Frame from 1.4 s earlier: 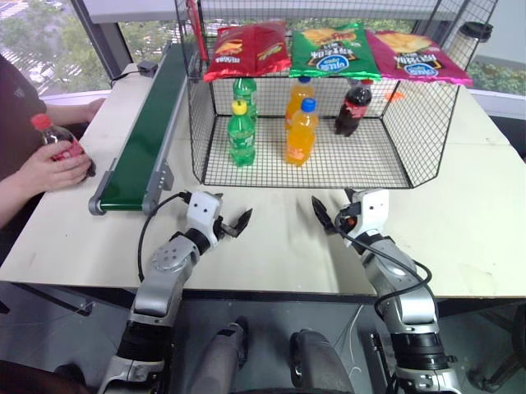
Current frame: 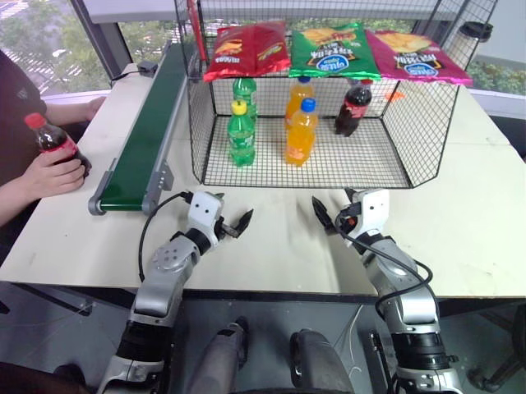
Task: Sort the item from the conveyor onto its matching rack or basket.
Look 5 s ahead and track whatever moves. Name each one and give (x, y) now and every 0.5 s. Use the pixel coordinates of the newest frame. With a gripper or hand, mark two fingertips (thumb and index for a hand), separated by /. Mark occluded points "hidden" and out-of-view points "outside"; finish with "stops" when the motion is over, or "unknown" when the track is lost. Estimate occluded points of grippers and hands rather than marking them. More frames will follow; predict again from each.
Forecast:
cola bottle with red cap: (59, 145) (101, 59) (139, 41) (165, 50) (156, 67) (149, 89) (136, 115) (123, 145) (145, 162) (195, 164) (256, 176)
left gripper: (224, 194)/(253, 209) (226, 194)/(254, 209) (226, 194)/(255, 210) (226, 194)/(255, 210) (206, 181)/(239, 199) (138, 164)/(179, 169) (102, 169)/(145, 169) (106, 171)/(147, 172) (139, 174)/(175, 183) (188, 176)/(219, 192) (249, 189)/(272, 209)
right gripper: (311, 195)/(344, 188) (311, 195)/(344, 188) (310, 197)/(342, 189) (309, 199)/(339, 190) (307, 204)/(337, 190) (285, 215)/(305, 188) (274, 220)/(290, 190) (271, 223)/(288, 193) (271, 215)/(290, 186) (273, 200)/(293, 172) (273, 183)/(296, 156)
hand on the left: (72, 149)/(81, 162) (97, 60)/(118, 59) (91, 33)/(114, 34) (39, 102)/(64, 120) outside outside outside outside outside outside outside

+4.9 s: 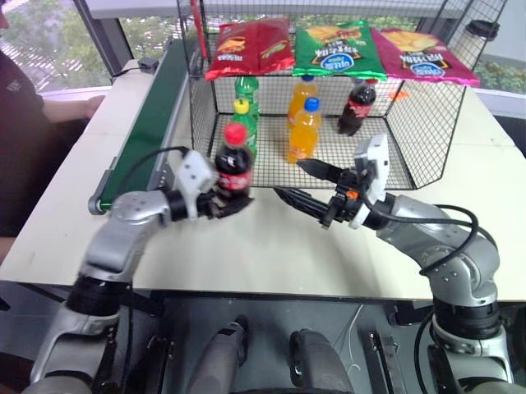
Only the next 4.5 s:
cola bottle with red cap: (234, 165) (275, 186) (291, 194) (307, 165) (336, 144) (355, 141) (360, 140) (362, 140) stops
left gripper: (227, 178)/(254, 199) (272, 196)/(288, 218) (290, 195)/(305, 221) (281, 201)/(294, 235) (268, 186)/(286, 219) (260, 173)/(285, 202) (258, 175)/(283, 203) (257, 176)/(282, 204) (247, 177)/(272, 202) (235, 186)/(262, 205)
right gripper: (274, 188)/(296, 162) (276, 177)/(294, 157) (279, 172)/(293, 158) (300, 139)/(314, 131) (333, 114)/(350, 110) (350, 113)/(371, 109) (350, 115)/(381, 108) (351, 117)/(391, 109) (344, 161)/(376, 148) (306, 191)/(332, 177)

